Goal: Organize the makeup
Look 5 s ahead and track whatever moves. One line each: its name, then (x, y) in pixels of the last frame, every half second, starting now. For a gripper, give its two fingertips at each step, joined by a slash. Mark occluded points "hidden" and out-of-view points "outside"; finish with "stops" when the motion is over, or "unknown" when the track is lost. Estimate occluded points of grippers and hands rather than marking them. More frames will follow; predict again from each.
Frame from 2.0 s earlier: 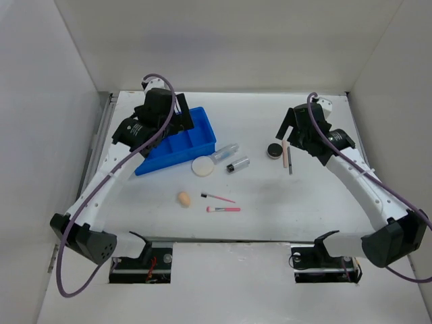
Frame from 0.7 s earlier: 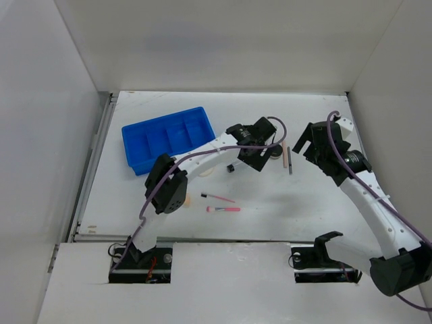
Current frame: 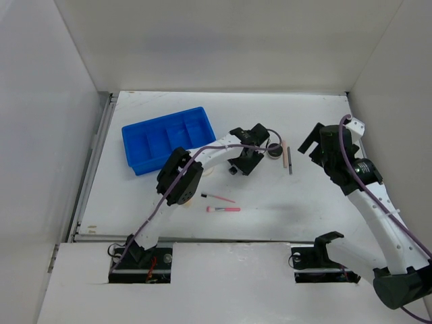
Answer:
small clear bottle with black cap: (240, 166) (242, 163) (196, 110) (199, 124) (199, 139) hidden hidden hidden (205, 138) stops
large clear bottle: hidden (224, 153) (224, 153) (224, 153) (224, 153) (225, 153) (230, 155) (234, 151) (207, 104) (197, 118) (197, 127)
robot's left gripper: (234, 165)/(244, 173) (237, 165)/(243, 170) (196, 114)/(204, 111) (193, 126)/(210, 119) (224, 126)/(239, 130) (224, 144)/(241, 155) (230, 152)/(238, 157) (240, 147)/(248, 150) (201, 99)/(211, 96) (192, 114)/(200, 110) (191, 124)/(201, 119)

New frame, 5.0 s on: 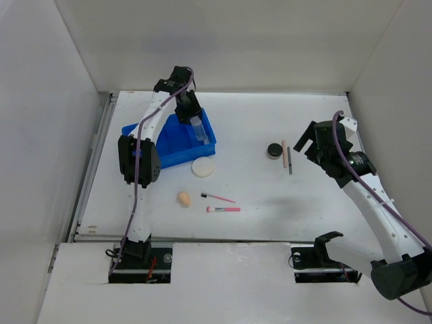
small clear bottle with black cap: (205, 138) (201, 140) (201, 140) (201, 140) (201, 140) (201, 140) (201, 140) (201, 140) (202, 141) (204, 147) (205, 148)
robot's left gripper: (192, 123)/(201, 119) (187, 109)/(211, 104) (195, 117)/(199, 117) (184, 119)/(201, 115) (183, 116)/(193, 113) (185, 118)/(193, 116) (185, 120)/(197, 117) (187, 120)/(199, 117) (189, 119)/(197, 117) (193, 128)/(200, 126) (191, 122)/(203, 119)

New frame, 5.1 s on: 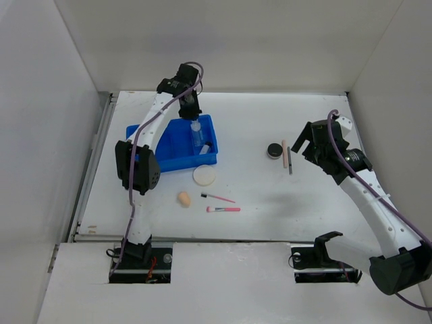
round cream powder puff: (205, 175) (205, 175) (205, 175) (205, 175) (205, 175) (205, 175) (205, 175) (205, 175) (205, 176) (199, 145) (182, 137)
peach makeup sponge: (184, 198) (184, 198) (184, 198) (186, 198) (184, 164) (179, 141) (182, 148) stops
robot's left gripper: (195, 119)/(196, 119) (195, 156)/(197, 156) (175, 186)/(195, 183) (182, 199)/(191, 196) (182, 163)/(185, 162) (175, 139)/(188, 137) (193, 147)/(208, 148) (202, 175)/(217, 180) (211, 176)/(212, 177) (202, 139)/(204, 139) (187, 135)/(189, 136)

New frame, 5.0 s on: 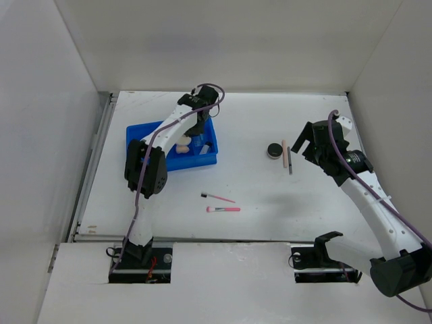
round cream powder puff: (182, 137) hidden (162, 147) (162, 147) (162, 147) (163, 147) (163, 146) (163, 134) (182, 129) (183, 136) (182, 136)
robot's left gripper: (188, 135)/(189, 135) (177, 132)/(193, 134) (173, 125)/(182, 126) (155, 140)/(164, 138) (152, 153)/(166, 148) (154, 153)/(166, 149) (159, 153)/(162, 152) (155, 131)/(156, 131) (175, 131)/(176, 131) (173, 136)/(174, 136) (175, 138)/(178, 137)

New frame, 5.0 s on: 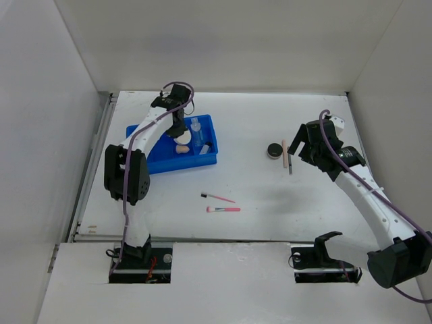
pink makeup brush: (223, 209) (223, 209) (223, 209) (223, 209) (223, 210) (223, 206) (219, 181) (175, 140) (162, 138) (163, 146) (163, 146)
robot's left gripper: (175, 137)/(176, 136) (170, 134)/(188, 130) (212, 183)/(224, 189) (221, 205)/(230, 213) (222, 208)/(228, 214) (224, 213)/(225, 214) (222, 182)/(224, 183) (175, 139)/(178, 139) (159, 134)/(165, 133) (172, 134)/(183, 134) (213, 185)/(224, 193)

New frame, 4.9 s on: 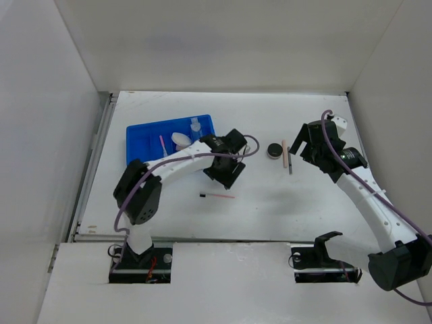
thin pink brow brush with black head: (217, 196) (217, 196) (219, 194) (212, 171) (175, 138) (167, 141) (169, 143) stops
round jar with black lid: (274, 151) (274, 151) (274, 151) (274, 151) (274, 151) (274, 151) (274, 151) (274, 151) (274, 151) (263, 144) (208, 138)
robot's left gripper: (215, 179)/(227, 187) (211, 189)/(221, 197) (212, 194)/(215, 197) (224, 188)/(225, 189) (172, 137)/(173, 137) (154, 142)/(168, 139) (177, 125)/(190, 123) (171, 139)/(185, 138) (157, 135)/(172, 133) (150, 132)/(165, 130) (129, 118)/(145, 113)
robot's right gripper: (296, 147)/(318, 158) (296, 148)/(319, 158) (296, 147)/(319, 158) (296, 147)/(319, 158) (296, 147)/(319, 158) (296, 148)/(319, 158) (284, 146)/(295, 149) (265, 146)/(286, 149) (267, 151)/(283, 153) (266, 150)/(281, 152) (183, 129)/(198, 125)

